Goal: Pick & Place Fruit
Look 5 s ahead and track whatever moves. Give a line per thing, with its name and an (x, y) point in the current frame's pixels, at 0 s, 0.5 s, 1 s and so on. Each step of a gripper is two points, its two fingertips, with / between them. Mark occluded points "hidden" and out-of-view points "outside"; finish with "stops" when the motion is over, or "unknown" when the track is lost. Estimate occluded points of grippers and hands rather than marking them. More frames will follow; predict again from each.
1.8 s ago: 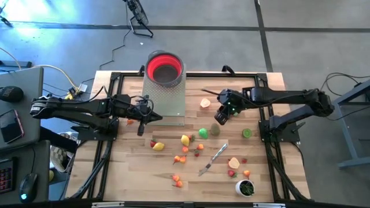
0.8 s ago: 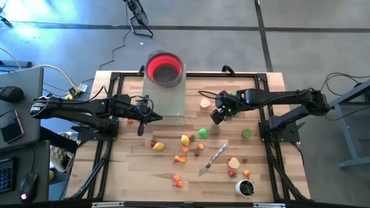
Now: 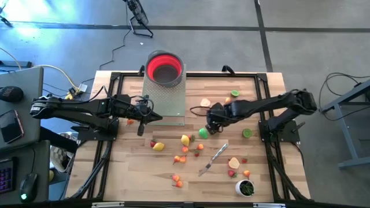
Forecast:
brown kiwi: (215, 129) (215, 129) (215, 129) (215, 129) (215, 129) (215, 126) (216, 115) (218, 102) (218, 99) (218, 100) (214, 101)
robot's left gripper: (162, 118)/(162, 119) (162, 118)/(162, 119) (162, 119)/(162, 119) (162, 119)/(162, 119) (162, 119)/(162, 119) (162, 119)/(162, 119) (162, 118)/(162, 119) (163, 117)/(162, 117) (163, 114)/(163, 115) (163, 108)/(164, 116) (165, 107)/(166, 119)
robot's right gripper: (213, 126)/(222, 120) (214, 132)/(222, 126) (213, 134)/(221, 128) (214, 134)/(220, 129) (214, 134)/(220, 129) (213, 132)/(219, 127) (212, 120)/(218, 116) (216, 106)/(221, 101) (216, 105)/(221, 99) (216, 105)/(221, 99) (212, 108)/(216, 102)

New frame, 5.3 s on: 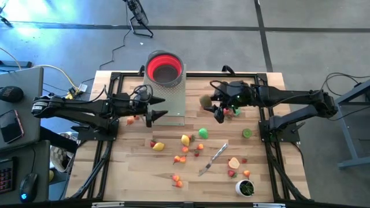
brown kiwi: (206, 102) (194, 103) (182, 106) (179, 108) (177, 109) (177, 109) (177, 109) (177, 107) (173, 89) (165, 72) (162, 68)
robot's left gripper: (165, 100)/(168, 110) (168, 98)/(171, 109) (172, 103)/(173, 114) (176, 104)/(177, 115) (178, 103)/(179, 115) (178, 105)/(179, 113) (178, 105)/(179, 113) (178, 103)/(179, 112) (175, 83)/(179, 92) (160, 66)/(166, 72) (156, 66)/(163, 70)
robot's right gripper: (203, 108)/(206, 100) (191, 109)/(192, 100) (180, 114)/(182, 106) (176, 117)/(178, 109) (176, 117)/(178, 109) (176, 117)/(178, 109) (176, 117)/(178, 109) (186, 121)/(188, 108) (194, 118)/(196, 106) stops

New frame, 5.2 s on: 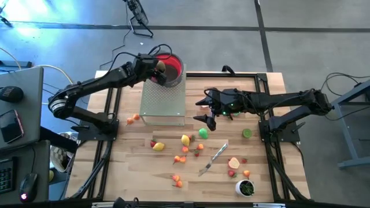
brown kiwi: (161, 67) (163, 68) (168, 70) stops
robot's left gripper: (157, 64)/(164, 69) (157, 63)/(165, 69) (157, 63)/(165, 69) (156, 63)/(164, 69) (157, 65)/(164, 71) (161, 72)/(167, 81) (168, 85)/(172, 95) (169, 88)/(173, 98) stops

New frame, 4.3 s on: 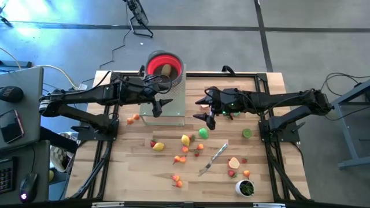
robot's left gripper: (169, 89)/(172, 99) (169, 89)/(172, 99) (169, 96)/(171, 107) (160, 104)/(161, 115) (157, 115)/(157, 127) (157, 122)/(157, 133) (157, 123)/(156, 135) (157, 123)/(156, 135) (157, 123)/(157, 134) (157, 123)/(157, 134) (156, 126)/(155, 137)
robot's right gripper: (193, 116)/(196, 104) (194, 116)/(195, 104) (194, 117)/(195, 104) (194, 118)/(196, 106) (195, 122)/(196, 111) (194, 124)/(195, 112) (193, 122)/(193, 110) (192, 122)/(193, 110) (192, 121)/(192, 109) (194, 131)/(190, 119) (204, 140)/(202, 128)

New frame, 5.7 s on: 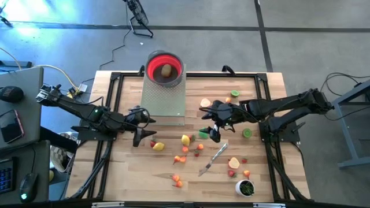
robot's left gripper: (156, 122)/(157, 132) (157, 121)/(157, 133) (156, 123)/(155, 135) (155, 124)/(155, 135) (155, 128)/(152, 139) (147, 122)/(145, 134) stops
robot's right gripper: (200, 131)/(202, 120) (194, 127)/(196, 116) (194, 120)/(198, 110) (194, 120)/(198, 109) (194, 120)/(198, 109) (199, 118)/(205, 108) (205, 118)/(211, 110) (205, 122)/(211, 114) (203, 128)/(209, 121) (203, 118)/(209, 110) (201, 103)/(209, 96)

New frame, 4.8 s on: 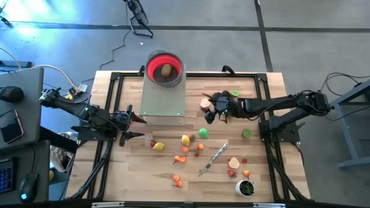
robot's right gripper: (201, 108)/(208, 100) (201, 99)/(209, 94) (197, 103)/(204, 98) (194, 104)/(201, 96) (198, 103)/(205, 96) (203, 104)/(210, 97) (203, 107)/(208, 98) (204, 109)/(208, 101) stops

